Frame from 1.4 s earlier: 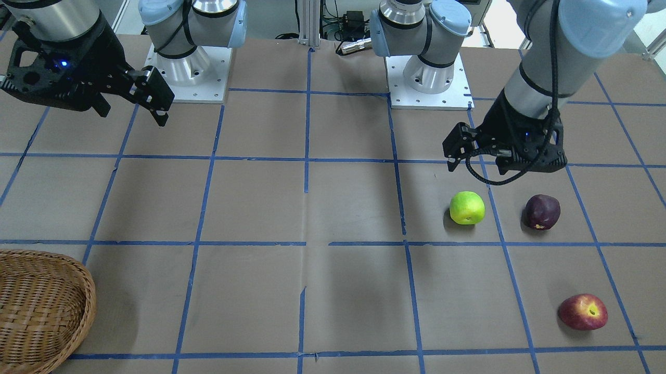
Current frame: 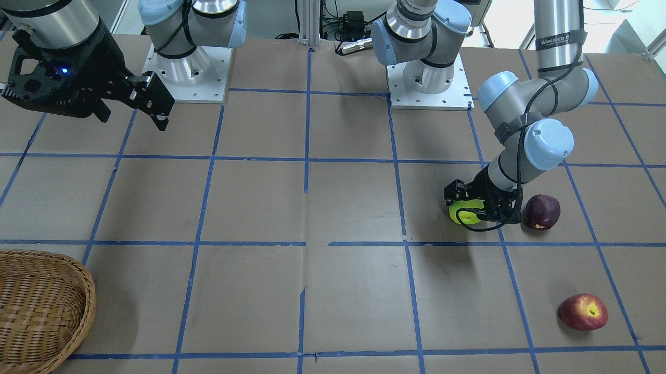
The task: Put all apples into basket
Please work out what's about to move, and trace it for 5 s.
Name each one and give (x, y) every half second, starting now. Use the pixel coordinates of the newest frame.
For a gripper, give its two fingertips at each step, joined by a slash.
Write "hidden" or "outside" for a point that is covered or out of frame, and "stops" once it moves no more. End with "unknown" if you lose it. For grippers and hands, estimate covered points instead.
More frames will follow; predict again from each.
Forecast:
green apple: (465, 210) (415, 212) (365, 214) (334, 220) (310, 228) stops
dark purple apple: (541, 212) (541, 212) (541, 212) (541, 212) (541, 212) (541, 212) (540, 212) (539, 212) (537, 213) (527, 214) (499, 216)
robot's left gripper: (471, 199)/(441, 194) (468, 202)/(439, 201) (389, 202)/(359, 205) (326, 206)/(295, 211) (326, 207)/(289, 210) (409, 200)/(369, 201) (504, 203)/(466, 195) (551, 209)/(517, 195) (542, 210)/(510, 196) (537, 210)/(511, 199) (514, 210)/(486, 204)
robot's right gripper: (163, 125)/(106, 114) (162, 126)/(105, 115) (161, 126)/(104, 115) (160, 126)/(103, 115) (152, 127)/(96, 114) (158, 134)/(103, 122) (236, 181)/(185, 176) (301, 205)/(258, 205) (314, 214)/(275, 215) (320, 213)/(283, 214) (323, 221)/(286, 223)

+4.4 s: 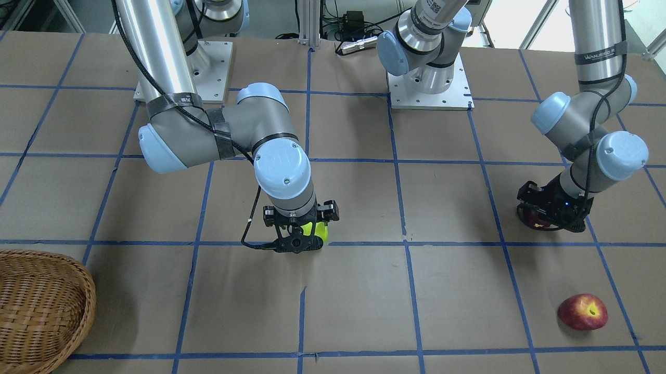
green apple: (310, 231) (311, 232) (285, 235) (202, 238) (119, 241) hidden hidden hidden hidden hidden hidden
dark purple apple: (536, 213) (507, 215) (467, 218) (401, 222) (335, 226) (301, 226) stops
robot's left gripper: (539, 210)/(510, 198) (527, 210)/(500, 202) (467, 212)/(438, 211) (410, 213)/(382, 217) (334, 217)/(306, 221) (310, 212)/(281, 216) (349, 225)/(311, 233) (465, 247)/(425, 250) (567, 274)/(527, 265) (591, 302)/(552, 290) (577, 304)/(542, 293)
robot's right gripper: (318, 213)/(280, 215) (323, 218)/(285, 220) (321, 223)/(287, 225) (300, 215)/(266, 215) (173, 234)/(133, 228) (26, 252)/outside outside outside outside (51, 252)/outside (220, 224)/(173, 238)

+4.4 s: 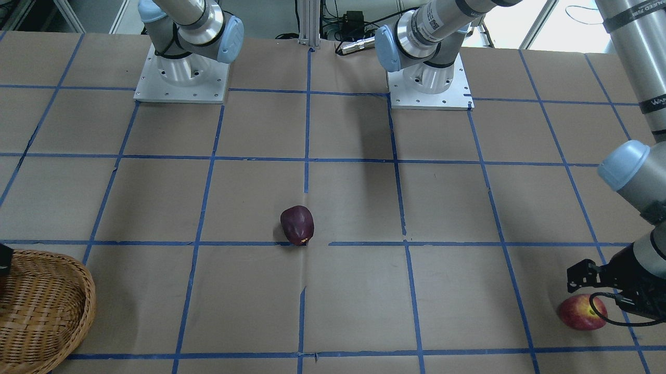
dark purple apple: (297, 224) (297, 224) (297, 224) (297, 224) (293, 225) (241, 232) (189, 240) (118, 250) hidden hidden hidden
red apple: (583, 312) (581, 310) (579, 308) (550, 289) (492, 253) (423, 243) (355, 234) (301, 226) stops
robot's left gripper: (590, 296)/(551, 285) (582, 304)/(546, 293) (570, 302)/(540, 292) (555, 274)/(525, 270) (498, 245)/(466, 249) (416, 225)/(384, 231) (376, 221)/(345, 226) (317, 212)/(286, 214) (307, 212)/(277, 214) (328, 204)/(289, 207) (378, 162)/(334, 161)
robot's right gripper: (8, 259)/outside (180, 235)/(129, 248) (276, 207)/(236, 221) (308, 207)/(272, 219) (308, 205)/(273, 215) (305, 206)/(278, 215) (270, 214)/(238, 219) (142, 235)/(106, 231) (21, 257)/outside (13, 287)/outside (14, 283)/outside

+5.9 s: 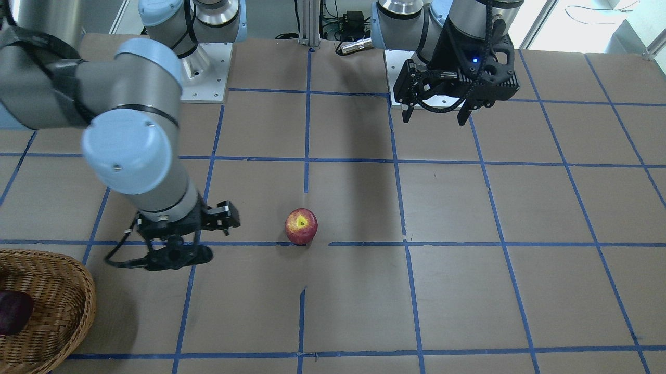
red apple: (301, 225) (301, 225) (301, 227) (301, 230) (294, 234) (191, 250) (87, 266) (36, 286) (29, 309) (22, 331) (18, 344)
robot's left gripper: (459, 129)/(410, 125) (464, 122)/(416, 119) (460, 113)/(413, 113) stops
robot's right gripper: (219, 226)/(169, 233) (295, 207)/(254, 209) (315, 211)/(277, 211) (315, 212)/(279, 212) (311, 220)/(281, 220) (251, 232)/(216, 228) (96, 251)/(52, 246) (50, 275)/(4, 274) (53, 282)/(9, 281) (58, 271)/(7, 270) (73, 220)/(21, 216)

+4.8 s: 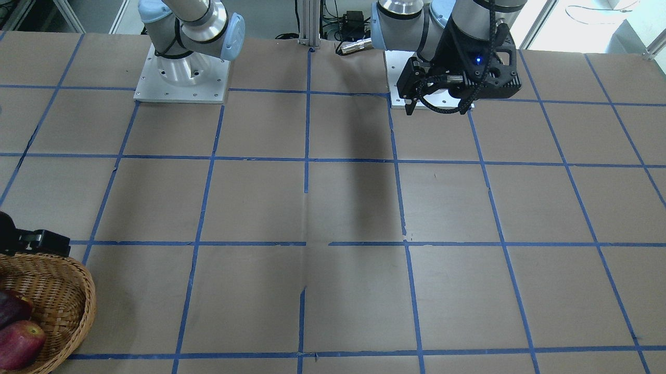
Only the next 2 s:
robot's right gripper: (60, 248)/(8, 245) (108, 184)/(56, 175) (177, 138)/(125, 127) (185, 117)/(132, 106) (185, 110)/(131, 99)

